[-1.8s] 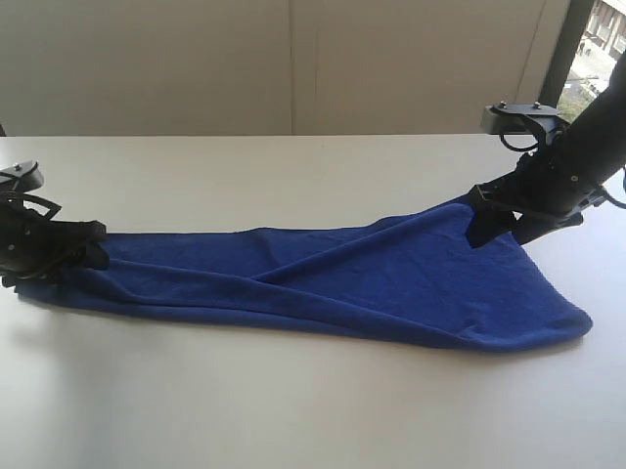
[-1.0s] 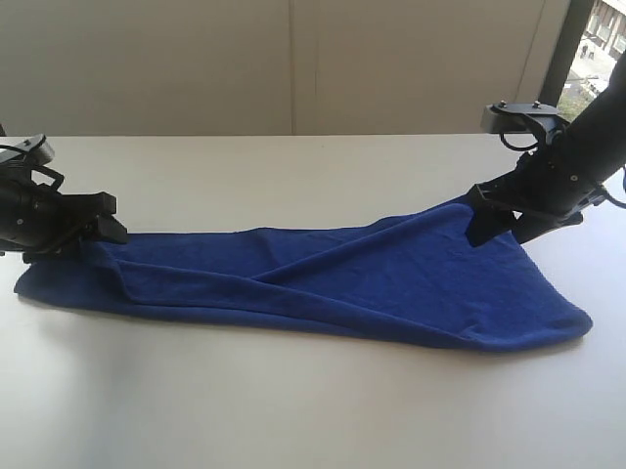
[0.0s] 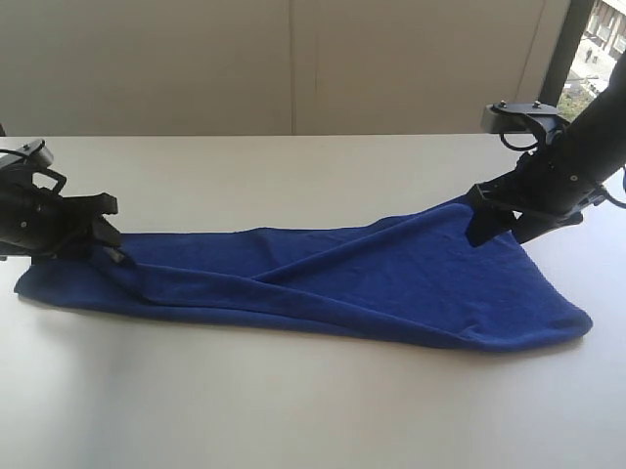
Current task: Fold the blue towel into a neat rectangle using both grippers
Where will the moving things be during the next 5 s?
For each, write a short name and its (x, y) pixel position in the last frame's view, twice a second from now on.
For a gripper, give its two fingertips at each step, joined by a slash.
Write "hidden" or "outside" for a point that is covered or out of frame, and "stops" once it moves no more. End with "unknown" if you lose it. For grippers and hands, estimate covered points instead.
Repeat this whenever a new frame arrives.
blue towel: (342, 280) (342, 280) (342, 280) (341, 280) (329, 282) (273, 305) (259, 312) (260, 310) stops
robot's left gripper: (90, 255)/(124, 237) (87, 251)/(128, 225) (105, 238)/(108, 236) (87, 240)/(90, 239) outside outside outside/(8, 357) (38, 271)/(42, 271) (49, 253)/(52, 253) (38, 189)/(42, 188) (139, 234)/(142, 234)
robot's right gripper: (468, 241)/(512, 238) (468, 236)/(513, 233) (468, 236)/(513, 233) (468, 244)/(512, 241) (468, 243)/(512, 240) (468, 240)/(512, 237) (468, 242)/(512, 240) (471, 259)/(515, 256) (591, 282)/outside (557, 305)/(570, 304) (596, 335)/(596, 335)

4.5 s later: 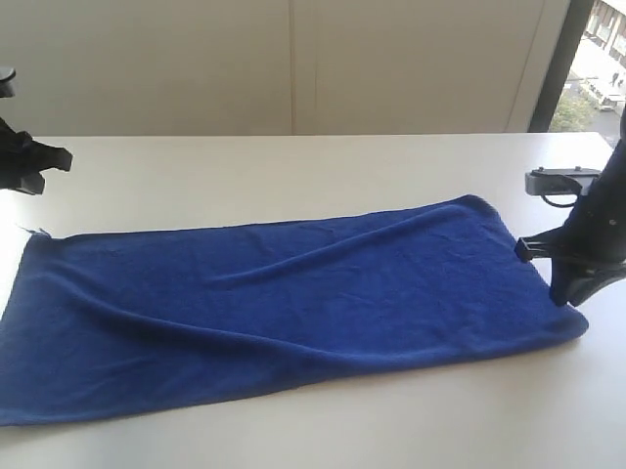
blue towel: (262, 307) (261, 307) (261, 307) (261, 307) (261, 307) (261, 307) (261, 307) (240, 308) (224, 309) stops
robot's left gripper: (38, 189)/(42, 188) (139, 234)/(142, 234) (164, 282)/(167, 282) (167, 293)/(170, 293) (167, 292)/(170, 292) (167, 293)/(170, 293) (167, 296)/(169, 296) (168, 291)/(170, 291) (172, 298)/(175, 298) (175, 302)/(178, 302) (175, 302)/(178, 302)
robot's right gripper: (557, 305)/(570, 304) (596, 335)/(596, 335) (488, 291)/(488, 291) (527, 266)/(556, 267) (535, 321)/(584, 324) (539, 334)/(588, 336) (551, 335)/(600, 336) (497, 269)/(499, 269) (417, 214)/(441, 228) (417, 234)/(457, 248) (384, 226)/(416, 230)

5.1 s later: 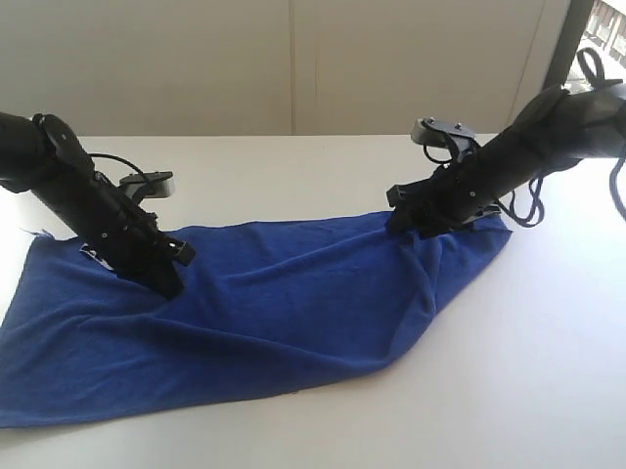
blue towel: (222, 310) (222, 310) (222, 310) (222, 310) (224, 309) (243, 308) (285, 317) (295, 319) (296, 320) (304, 317) (310, 316)
robot's left gripper: (175, 302)/(178, 302) (175, 302)/(178, 302) (175, 302)/(178, 302) (175, 302)/(178, 302) (175, 303)/(178, 303) (174, 297)/(177, 297) (168, 285)/(171, 285) (163, 284)/(166, 284) (97, 267)/(100, 268) stops
robot's right gripper: (385, 233)/(416, 235) (390, 239)/(417, 241) (388, 239)/(407, 241) (398, 237)/(399, 237) (440, 219)/(441, 219) (553, 280)/(554, 280) (613, 355)/(615, 355) (594, 300)/outside (494, 211)/(495, 211) (536, 221)/(536, 221) (496, 204)/(496, 204)

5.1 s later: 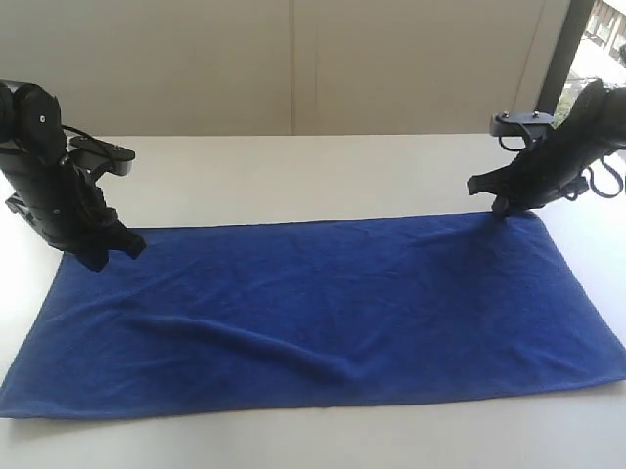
blue towel: (310, 316) (333, 310) (334, 309) (334, 309) (337, 309) (337, 309) (337, 309) (337, 309) (337, 309) (338, 309) (355, 309)
robot's left gripper: (98, 263)/(102, 264) (99, 261)/(102, 262) (102, 256)/(105, 257) (103, 254)/(106, 254) (105, 245)/(108, 246) (29, 98)/(33, 99) outside outside outside stops
robot's right gripper: (495, 216)/(495, 216) (533, 214)/(533, 214) (554, 197)/(554, 197) (566, 278)/(566, 278) (561, 255)/(561, 255) (601, 216)/(616, 217) (593, 270)/(623, 274) (592, 282)/(622, 285) (597, 288)/(606, 289) (573, 294)/(605, 294) (584, 297)/(594, 296)

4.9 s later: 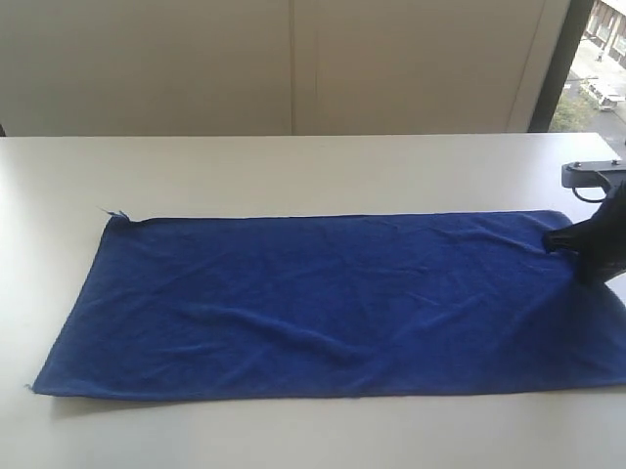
blue towel: (338, 309) (399, 311) (348, 309) (306, 309) (279, 309) (253, 310) (236, 310) stops
robot's left gripper: outside outside outside outside outside outside outside outside (88, 180)/(91, 180) (183, 215)/(208, 223) (191, 241)/(217, 249)
robot's right gripper: (579, 298)/(593, 298) outside (522, 256)/(524, 256) (319, 227)/(321, 226) (206, 240)/(208, 239) (163, 249)/(165, 249) (129, 251)/(139, 247) (139, 231)/(194, 202) (258, 225)/(287, 194) stops

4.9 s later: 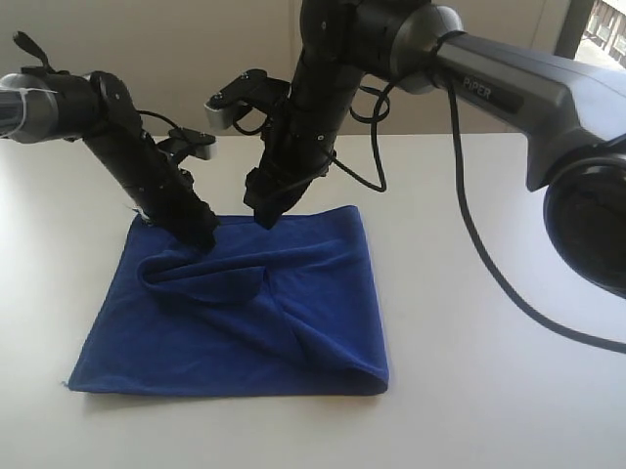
blue towel: (235, 310) (235, 310) (235, 310) (235, 310) (235, 310) (235, 310) (235, 310) (234, 306) (224, 305) (213, 310) (212, 311)
robot's left gripper: (190, 240)/(216, 248) (192, 242)/(211, 248) (188, 240)/(203, 244) (181, 223)/(192, 228) (174, 226)/(177, 227) (167, 215)/(171, 217) (167, 216)/(171, 217) (156, 195)/(160, 196) (117, 184)/(121, 186) (123, 202)/(127, 204) (98, 203)/(122, 214)
robot's right gripper: (260, 224)/(289, 193) (260, 224)/(289, 193) (256, 230)/(283, 199) (228, 267)/(265, 245) (235, 273)/(278, 257) (227, 282)/(259, 273) (232, 287)/(243, 285) (220, 230)/(222, 230) (88, 324)/(90, 323) (70, 380)/(99, 363) (109, 363)/(145, 334)

